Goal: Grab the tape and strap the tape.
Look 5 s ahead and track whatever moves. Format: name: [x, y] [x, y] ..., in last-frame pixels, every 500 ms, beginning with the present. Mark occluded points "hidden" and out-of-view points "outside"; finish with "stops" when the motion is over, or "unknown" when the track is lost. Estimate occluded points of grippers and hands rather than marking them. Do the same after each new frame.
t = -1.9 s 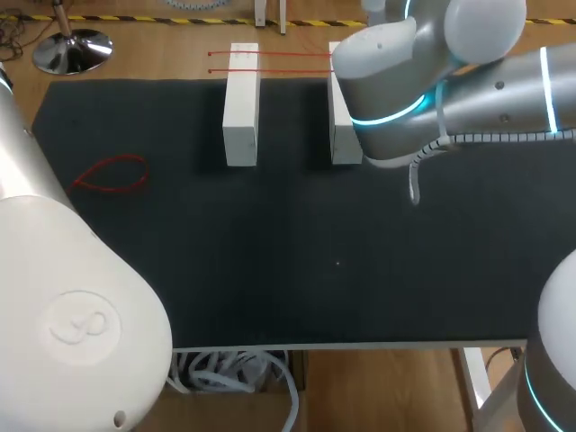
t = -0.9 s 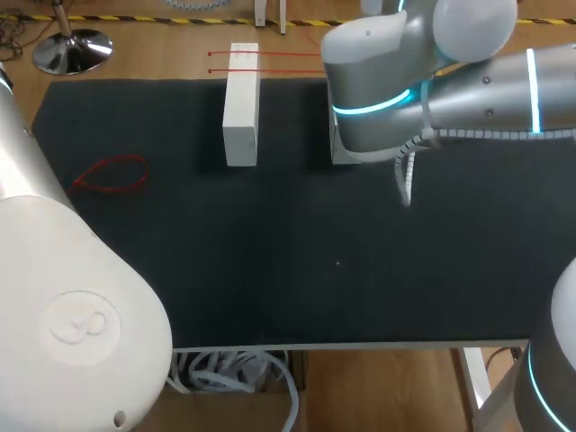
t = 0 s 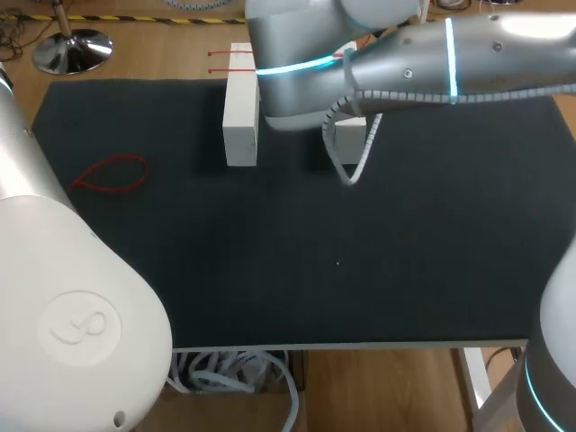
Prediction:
robot's right gripper: [364, 9] [355, 5] [345, 7] [339, 7] [341, 5] outside outside stops

